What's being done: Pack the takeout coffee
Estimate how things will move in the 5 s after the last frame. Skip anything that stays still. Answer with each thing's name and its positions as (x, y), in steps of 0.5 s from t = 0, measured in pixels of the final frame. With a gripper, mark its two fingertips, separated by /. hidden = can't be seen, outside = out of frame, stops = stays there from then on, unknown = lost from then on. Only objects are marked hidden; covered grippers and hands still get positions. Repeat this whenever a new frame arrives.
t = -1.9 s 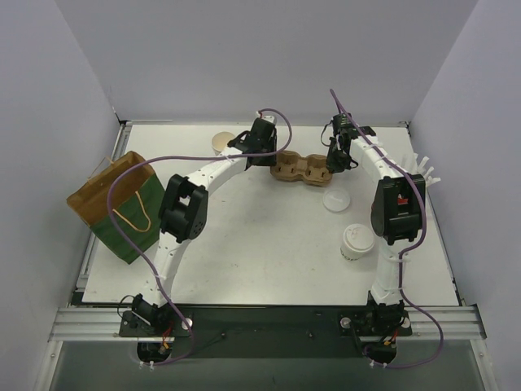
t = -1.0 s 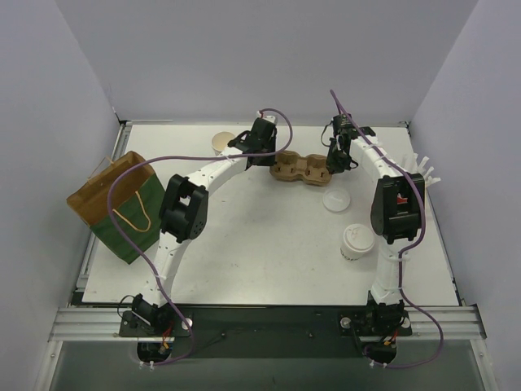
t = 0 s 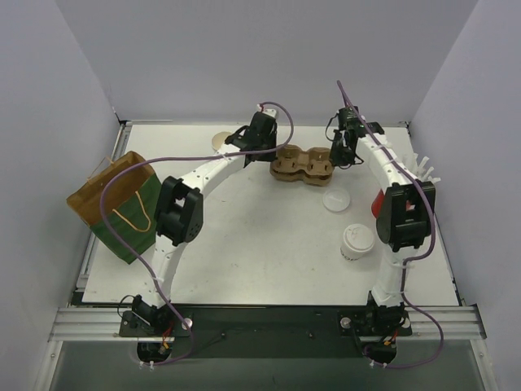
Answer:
brown cardboard cup carrier: (302, 162) (296, 194) (290, 227) (287, 247) (287, 247) (287, 247) (286, 247) (285, 247) (285, 245) (277, 229) (273, 223)
robot's left gripper: (273, 156)/(274, 156) (261, 172)/(263, 172) (251, 239)/(253, 239) (239, 221)/(259, 222) (225, 208)/(245, 208) (221, 201)/(241, 202) (214, 195)/(235, 194) (197, 180)/(218, 178) (176, 172)/(198, 168) (110, 151)/(134, 143) (114, 156)/(136, 156)
robot's right gripper: (334, 163)/(334, 163) (324, 181)/(324, 181) (316, 224)/(325, 226) (290, 225)/(305, 228) (279, 241)/(295, 243) (275, 243)/(289, 244) (276, 246)/(289, 248) (276, 248)/(288, 249) (279, 249)/(286, 250) (270, 223)/(277, 223) (267, 224)/(274, 224)

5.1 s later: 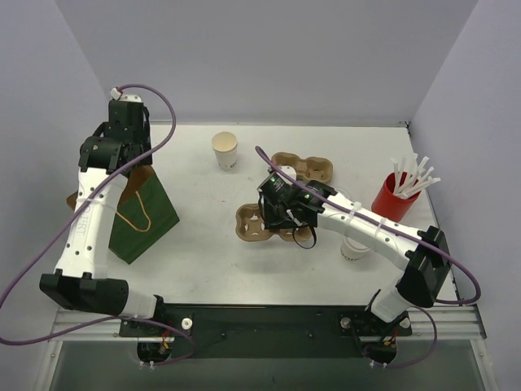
brown cardboard cup carrier: (273, 223) (275, 226) (278, 227) (280, 227) (284, 225) (292, 220) (292, 220) (292, 221) (292, 222) (297, 219) (307, 208)
green paper bag: (124, 207) (124, 207) (126, 208) (140, 211) (155, 211) (174, 206) (173, 205) (173, 205) (173, 205) (184, 206) (214, 208)
robot's left gripper: (118, 159)/(139, 158) (125, 182)/(148, 180) (128, 185)/(151, 185) (140, 185)/(149, 185) (172, 170)/(172, 170) (197, 170)/(203, 168) (184, 157)/(207, 154) (131, 161)/(154, 160) (139, 177)/(154, 177) (148, 183)/(148, 183) (196, 179)/(196, 179)
robot's right gripper: (267, 225)/(274, 224) (269, 227)/(276, 227) (272, 229)/(278, 229) (273, 230)/(280, 230) (278, 228)/(285, 228) (287, 221)/(293, 222) (287, 221)/(294, 222) (286, 222)/(293, 223) (286, 222)/(293, 223) (288, 224)/(295, 224) (304, 204)/(310, 204)

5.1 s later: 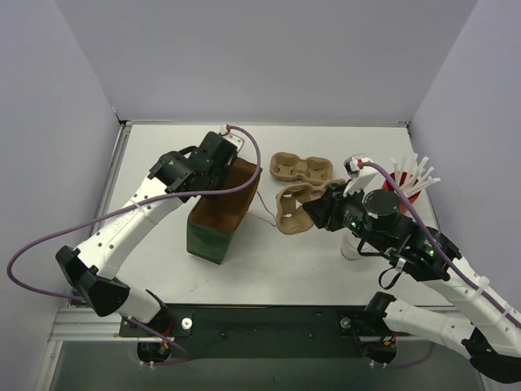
brown cardboard cup carrier: (310, 205) (277, 201) (245, 200) (252, 212) (259, 218) (259, 219) (257, 219) (258, 222) (261, 224) (260, 224) (259, 219)
green paper bag: (222, 209) (225, 204) (239, 199) (245, 202) (257, 211) (259, 218) (257, 223) (258, 223) (259, 224) stops
robot's left gripper: (208, 188)/(208, 188) (216, 182)/(216, 182) (228, 179)/(228, 179) (233, 183)/(233, 183) (250, 200)/(250, 200) (253, 199)/(253, 199) (240, 194)/(240, 194) (236, 191)/(236, 191) (235, 191)/(241, 193) (229, 193)/(241, 197) (228, 200)/(238, 206)
robot's right gripper: (303, 203)/(309, 201) (267, 199)/(271, 195) (244, 196)/(246, 190) (246, 212)/(249, 208) (261, 217)/(266, 212) (261, 223)/(266, 218) (261, 225)/(266, 220) (262, 228)/(267, 224) (264, 228)/(269, 223) stops

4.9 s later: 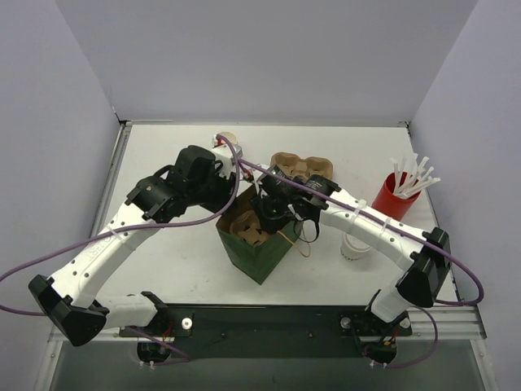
green paper bag: (260, 228) (264, 226) (264, 226) (264, 226) (261, 226) (263, 225) (261, 217) (257, 206) (254, 202) stops
robot's left gripper: (226, 199)/(237, 204) (229, 199)/(240, 206) (231, 195)/(242, 202) (228, 196)/(228, 196) (224, 196)/(224, 196) (228, 196)/(228, 196) (231, 194)/(231, 194) (234, 189)/(234, 189) (237, 196)/(237, 196) stops
robot's right gripper: (262, 226)/(268, 222) (264, 224)/(269, 221) (266, 227)/(271, 224) (265, 226)/(270, 223) (262, 230)/(267, 227) (263, 229)/(271, 224) (258, 228)/(275, 217) (253, 220)/(272, 209) (247, 212)/(267, 203) (265, 186)/(286, 183) (278, 192)/(296, 194)

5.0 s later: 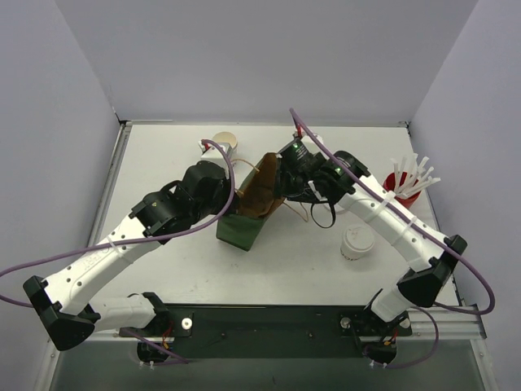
brown cardboard cup carrier: (254, 215) (254, 218) (262, 221) (262, 220) (250, 212) (253, 218) (254, 218) (254, 218) (253, 219) (248, 222) (247, 223)
robot's left gripper: (238, 199)/(238, 199) (233, 195)/(233, 195) (229, 201)/(229, 201) (231, 201)/(231, 201) (229, 197)/(229, 197) (229, 203)/(236, 203) (229, 189)/(242, 192) (221, 185)/(236, 189) (223, 185)/(237, 190) (211, 186)/(211, 186) (209, 180)/(209, 180)
robot's right gripper: (277, 193)/(295, 195) (277, 199)/(277, 199) (286, 182)/(286, 182) (281, 193)/(281, 193) (275, 188)/(276, 188) (266, 193)/(277, 193) (270, 190)/(275, 190) (273, 190)/(274, 190) (273, 190)/(274, 190) (279, 191)/(279, 191) (277, 183)/(277, 183)

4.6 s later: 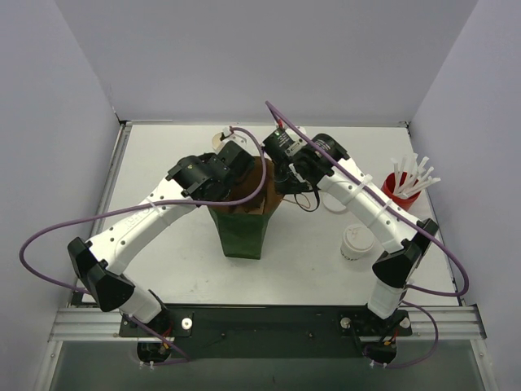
robot's left gripper: (205, 185)/(205, 185) (210, 184)/(210, 184) (213, 189)/(213, 189) (219, 188)/(219, 188) (219, 191)/(219, 191) (213, 193)/(213, 193) stops
robot's right gripper: (282, 191)/(282, 191) (275, 187)/(275, 187) (263, 188)/(277, 188) (281, 169)/(303, 171) (346, 228)/(371, 235) (345, 231)/(372, 240) (347, 230)/(373, 240) (348, 232)/(370, 241) stops

